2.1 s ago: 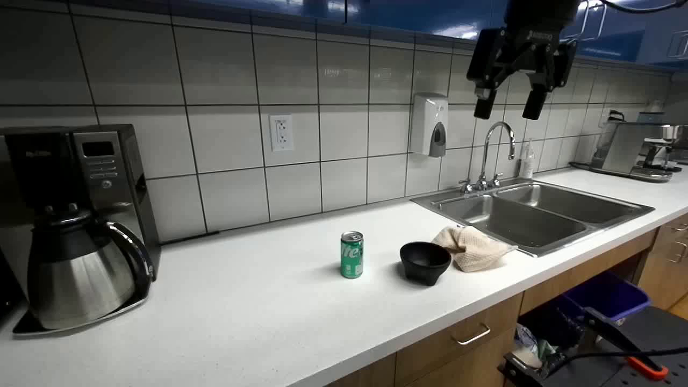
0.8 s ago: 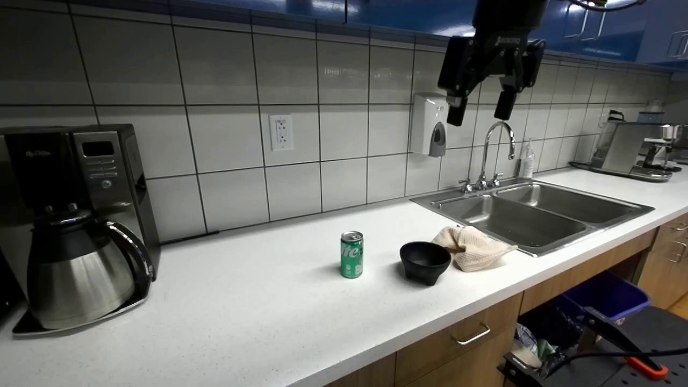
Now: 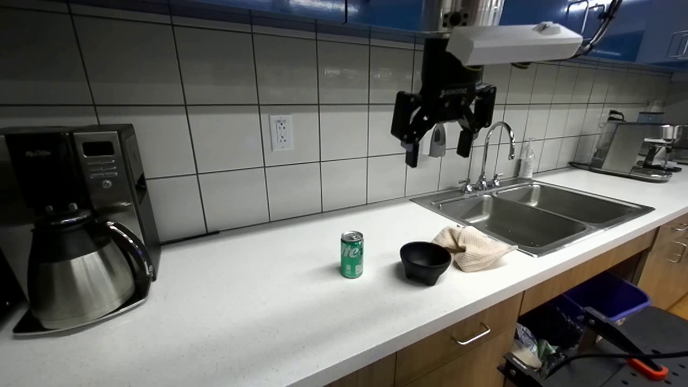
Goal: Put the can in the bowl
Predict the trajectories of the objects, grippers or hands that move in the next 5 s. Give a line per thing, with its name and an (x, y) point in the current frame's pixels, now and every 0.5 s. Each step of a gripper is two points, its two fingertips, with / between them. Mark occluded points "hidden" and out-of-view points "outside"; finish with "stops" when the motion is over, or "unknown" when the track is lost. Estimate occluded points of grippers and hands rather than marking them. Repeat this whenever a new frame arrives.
gripper: (458, 154)/(413, 164) (433, 172)/(390, 183) (412, 184)/(374, 195) (396, 199)/(360, 210) (385, 211)/(349, 223) (381, 221)/(346, 233) (382, 226)/(348, 238) (384, 232)/(350, 244) (381, 242)/(348, 254) (376, 244)/(345, 256) (373, 245)/(342, 257)

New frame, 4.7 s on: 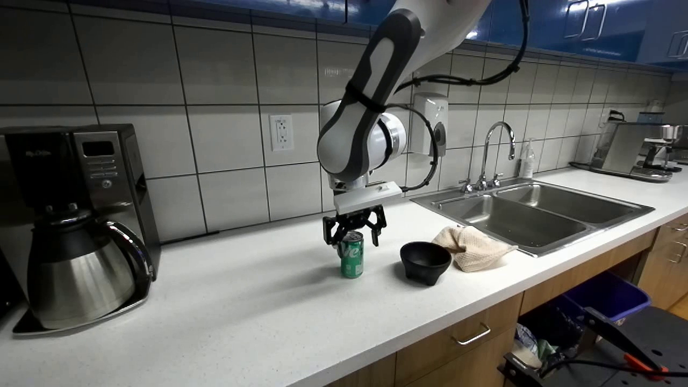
green soda can: (351, 255) (353, 255) (353, 253) (352, 251) (352, 244) (358, 233) (367, 230) (373, 224) (384, 224) (395, 223) (407, 223)
gripper: (374, 245)/(342, 256) (372, 247)/(343, 258) (367, 250)/(346, 258) (364, 250)/(343, 258) (364, 241)/(343, 248) (370, 232)/(349, 239) (380, 228)/(359, 236) (386, 222)/(365, 230) (397, 221)/(376, 229) (408, 223)/(388, 230) (418, 220)/(398, 228)

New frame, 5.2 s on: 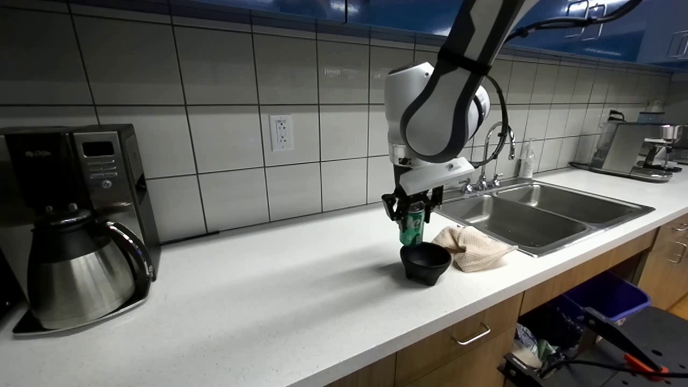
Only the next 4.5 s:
green soda can: (412, 224) (425, 233) (436, 241) (439, 247) (440, 253) (439, 254) stops
gripper: (424, 221)/(403, 230) (437, 231)/(415, 239) (448, 241)/(426, 249) (450, 248)/(428, 256) (454, 253)/(428, 262) (457, 249)/(424, 261) (448, 235)/(416, 246) (445, 224)/(412, 235) (455, 220)/(419, 231) (455, 209)/(419, 219)

